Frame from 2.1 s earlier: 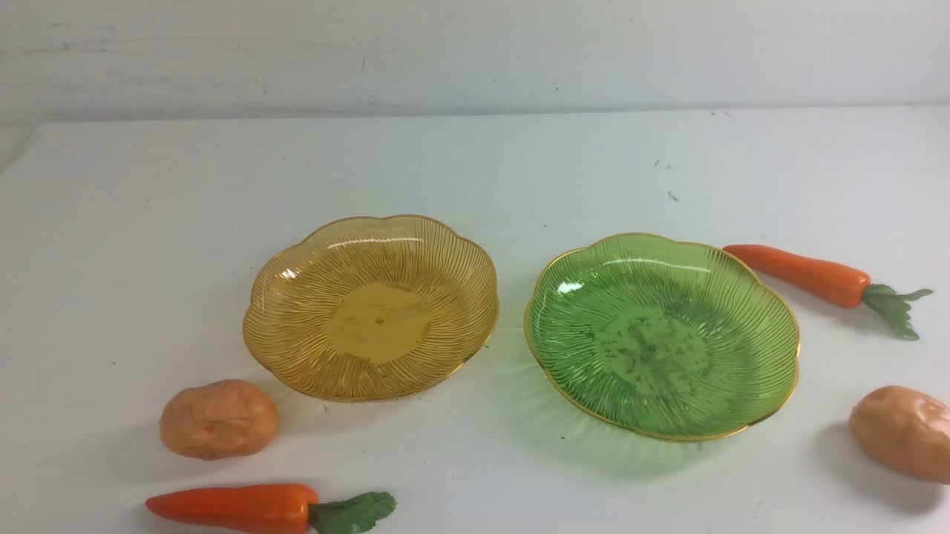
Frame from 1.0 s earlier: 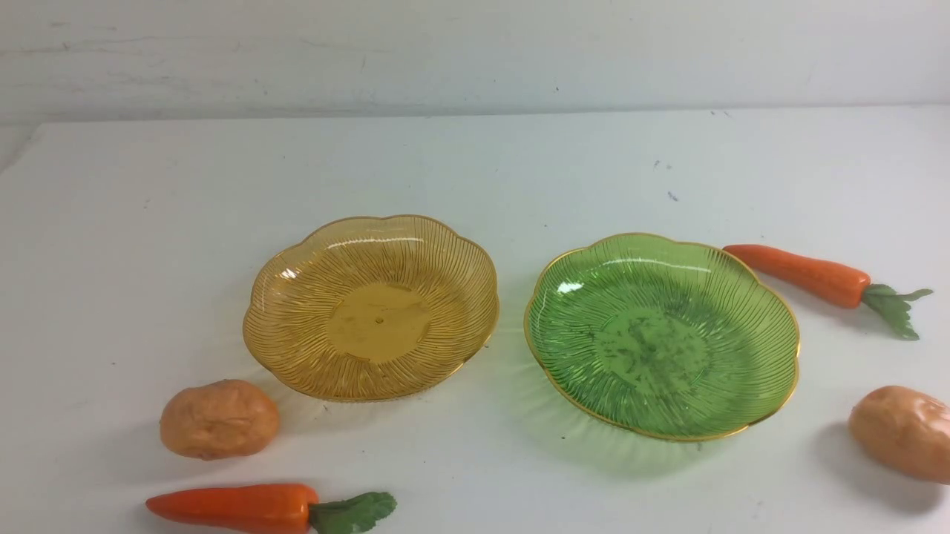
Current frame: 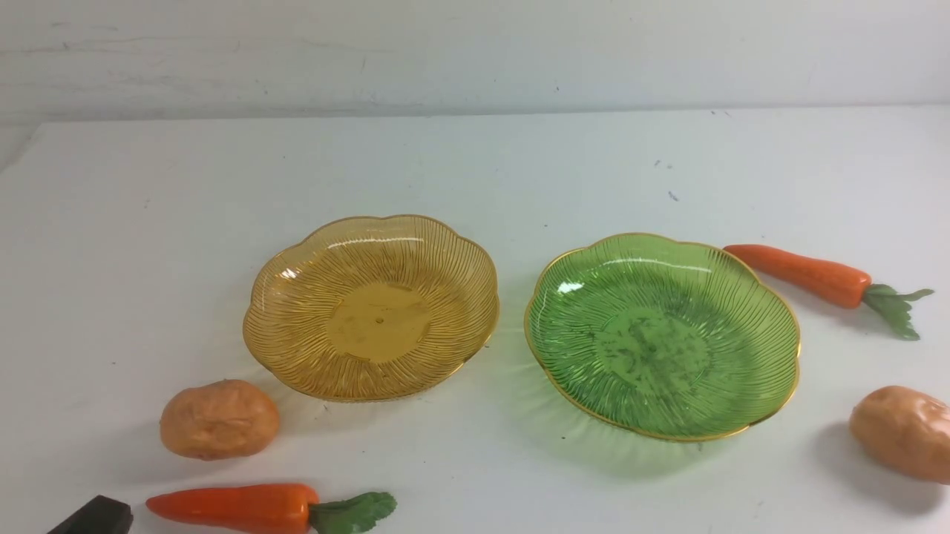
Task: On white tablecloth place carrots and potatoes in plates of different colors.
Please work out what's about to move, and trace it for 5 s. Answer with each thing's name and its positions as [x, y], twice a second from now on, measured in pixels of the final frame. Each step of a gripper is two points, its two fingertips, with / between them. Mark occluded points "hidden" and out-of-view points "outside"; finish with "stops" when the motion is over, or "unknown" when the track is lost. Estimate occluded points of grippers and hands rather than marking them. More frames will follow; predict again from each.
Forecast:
orange carrot with green leaves: [267, 509] [267, 509] [267, 509] [267, 509] [267, 509] [255, 490] [240, 467] [321, 275] [370, 286] [385, 305] [401, 323]
left gripper: outside outside [158, 527]/[173, 502] [242, 533]/[261, 519] [273, 533]/[291, 508] [285, 510]/[282, 477] [295, 481]/[267, 442] [365, 272]/[338, 245] [407, 280]/[377, 255] [301, 233]/[311, 217] [196, 185]/[245, 178]

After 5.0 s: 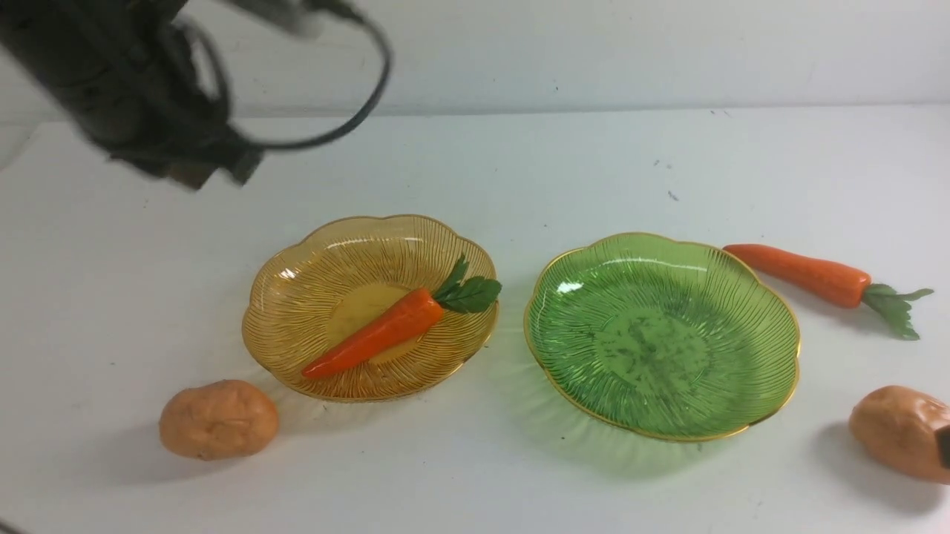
brown potato: [220, 420] [220, 420] [220, 420] [220, 422] [221, 356] [485, 264] [662, 307] [674, 335] [665, 327] stops
left gripper: [196, 185]/[245, 178] [144, 418]/[158, 363] [209, 441]/[200, 377] [225, 463]/[213, 386] [237, 403]/[218, 323] [500, 316]/[486, 241] [678, 332]/[685, 267] [706, 307]/[725, 257] [557, 168]/[602, 137] [401, 150]/[444, 115] [287, 184]/[321, 148]

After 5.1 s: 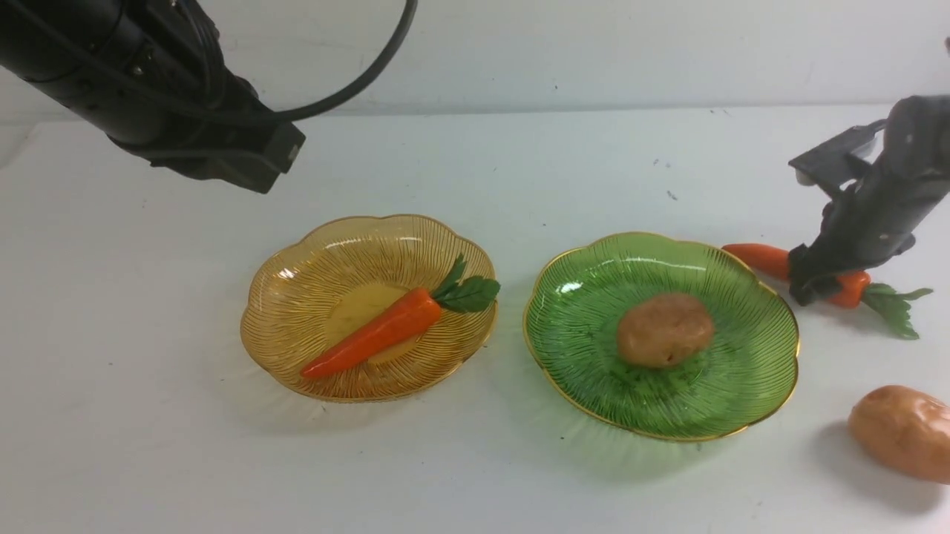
brown potato: [665, 329] [669, 334] [669, 334] [669, 334] [669, 334] [669, 334] [669, 334] [669, 334] [669, 334] [669, 334] [682, 339]
orange carrot with green leaves: [827, 282] [815, 139] [570, 152] [407, 235] [401, 253] [395, 271] stops
brown potato: [908, 435] [908, 435] [908, 435] [908, 435] [908, 435] [908, 435] [916, 439] [926, 445] [898, 336] [718, 259] [606, 301]
left gripper: [264, 191]/[297, 154] [171, 174]/[194, 140] [59, 233]/[87, 212] [33, 282]/[66, 267] [43, 285]/[74, 268] [53, 287]/[82, 268] stops
right gripper: [800, 303]/[825, 264] [788, 156]/[811, 121] [542, 169]/[569, 134] outside outside outside outside outside [839, 341]/[926, 306] [664, 255]/[757, 228] [568, 279]/[643, 259]

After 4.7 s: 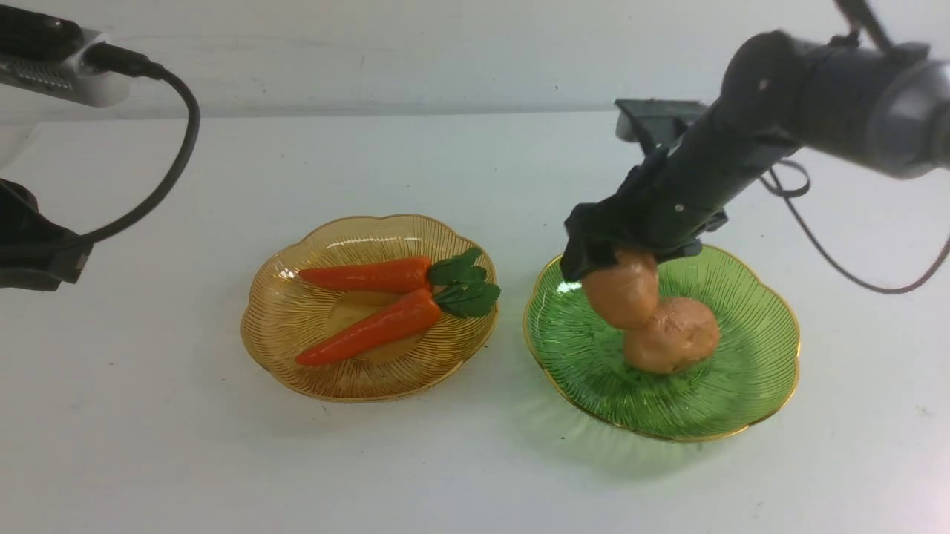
brown potato: [669, 334] [690, 343] [684, 341] [678, 339] stops
brown potato: [620, 282] [597, 313] stops
right gripper: [572, 277]/[656, 249] [566, 280]/[634, 266] outside outside outside outside outside outside outside outside outside

